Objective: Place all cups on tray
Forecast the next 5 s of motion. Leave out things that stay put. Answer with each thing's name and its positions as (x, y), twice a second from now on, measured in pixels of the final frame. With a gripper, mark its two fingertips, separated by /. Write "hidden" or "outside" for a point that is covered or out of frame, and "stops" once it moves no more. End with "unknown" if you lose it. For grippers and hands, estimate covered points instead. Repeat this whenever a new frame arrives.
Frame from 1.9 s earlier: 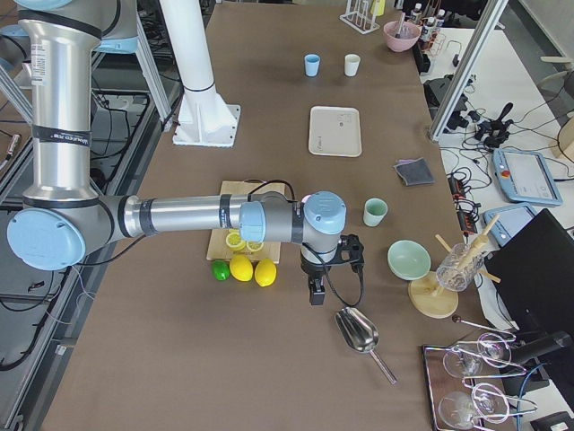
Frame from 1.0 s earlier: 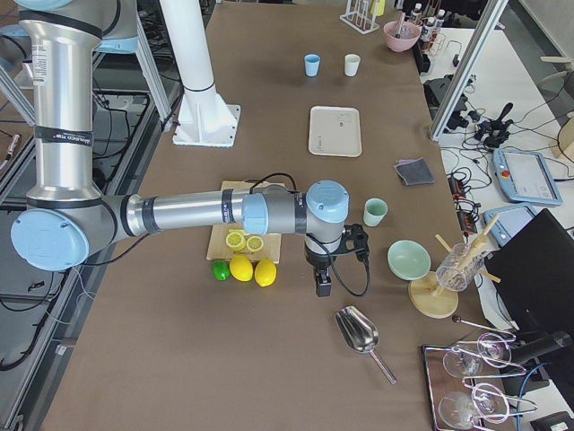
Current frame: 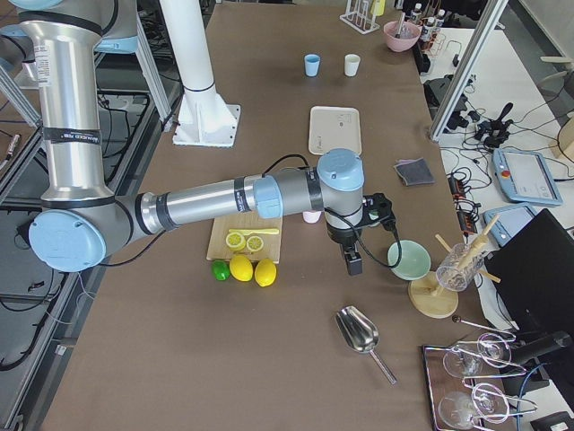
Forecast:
white cup: (352, 65) (352, 65) (352, 65) (352, 65) (352, 65) (352, 65) (354, 66) (355, 85) (352, 93) (350, 101) (347, 108)
robot's left gripper: outside outside (356, 8)/(353, 15) (355, 35)/(352, 41) (353, 46)/(352, 51) (352, 54)/(350, 58) (354, 59)/(354, 59) (355, 77)/(355, 77) (345, 96)/(345, 96) stops
robot's right gripper: (342, 242)/(353, 272) (356, 236)/(365, 265) (364, 212)/(369, 237) (365, 206)/(368, 228) stops

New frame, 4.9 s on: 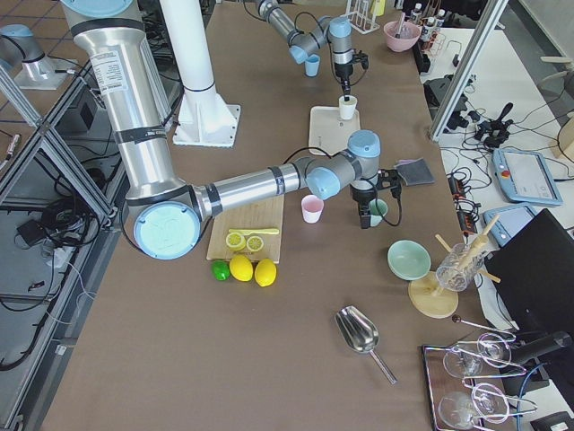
green cup: (375, 212) (375, 212) (375, 212) (375, 212) (375, 200) (376, 183) (377, 167) (366, 155) (355, 142) stops
robot's left gripper: (346, 99)/(346, 99) (347, 92)/(348, 100) (354, 66)/(353, 75) (354, 63)/(352, 72) (354, 63)/(353, 72) (355, 63)/(353, 71) (357, 59)/(355, 67) (357, 58)/(355, 67) (357, 58)/(355, 67) (358, 52)/(355, 61) (342, 40)/(338, 49)
robot's right gripper: (362, 205)/(364, 227) (363, 203)/(366, 225) (374, 203)/(377, 224) (380, 204)/(383, 222) (377, 214)/(379, 222) (379, 207)/(380, 208) (377, 171)/(377, 171) (359, 141)/(359, 142) (352, 139)/(351, 142) (363, 127)/(359, 144) (372, 141)/(372, 159)

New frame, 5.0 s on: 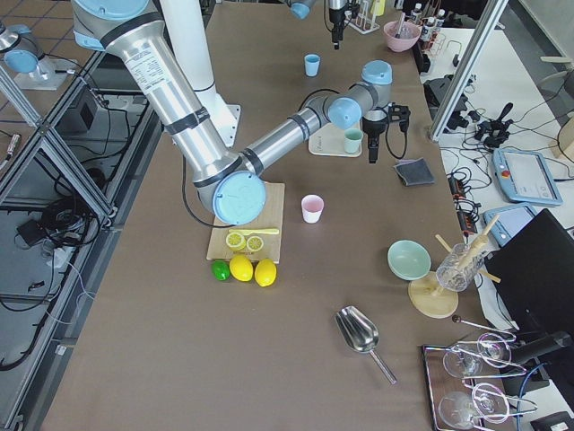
blue cup: (311, 65) (311, 65) (313, 66) (318, 69) (322, 72) (324, 80) (324, 92) (324, 104) stops
robot's left gripper: (340, 39)/(336, 48) (326, 38)/(322, 46) (317, 49)/(312, 56) (314, 56)/(312, 59) (321, 62)/(320, 62) (324, 76)/(324, 76) (323, 94)/(323, 94) (326, 101)/(326, 101) (336, 82)/(334, 89) (351, 44)/(349, 52) (355, 35)/(351, 43)
robot's right gripper: (372, 142)/(372, 161) (370, 153)/(371, 173) (368, 155)/(369, 175) (367, 157)/(368, 177) (360, 167)/(362, 188) (347, 190)/(350, 212) (341, 197)/(344, 219) (339, 198)/(343, 220) (332, 201)/(334, 224) (316, 206)/(316, 229) (308, 205)/(307, 226)

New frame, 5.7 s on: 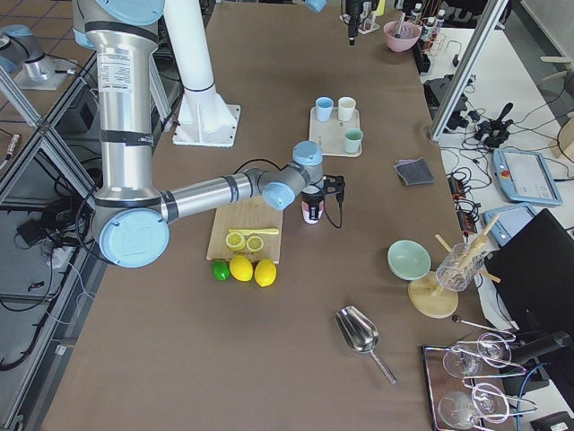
pink cup: (312, 208) (324, 179) (327, 161) (326, 150) (325, 138) stops
robot's left gripper: (354, 35)/(351, 43) (354, 35)/(351, 44) (354, 35)/(351, 44) (354, 36)/(351, 44) (354, 36)/(351, 44) (356, 28)/(353, 37) (357, 3)/(352, 13) outside outside outside outside
robot's right gripper: (316, 214)/(316, 219) (325, 190)/(324, 191) (325, 149)/(325, 150) (325, 136)/(325, 137) (329, 126)/(325, 138) (346, 131)/(343, 149) (357, 193)/(361, 216) (333, 274)/(342, 305) (311, 304)/(316, 338) (312, 292)/(318, 324) (306, 272)/(312, 302)

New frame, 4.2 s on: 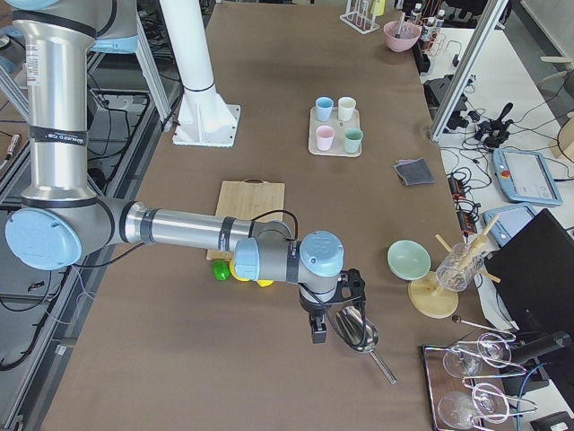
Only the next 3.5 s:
robot's left gripper: outside/(311, 0) outside outside outside stops
robot's right gripper: (311, 302)/(316, 335) (310, 279)/(317, 310) (304, 271)/(310, 301) stops

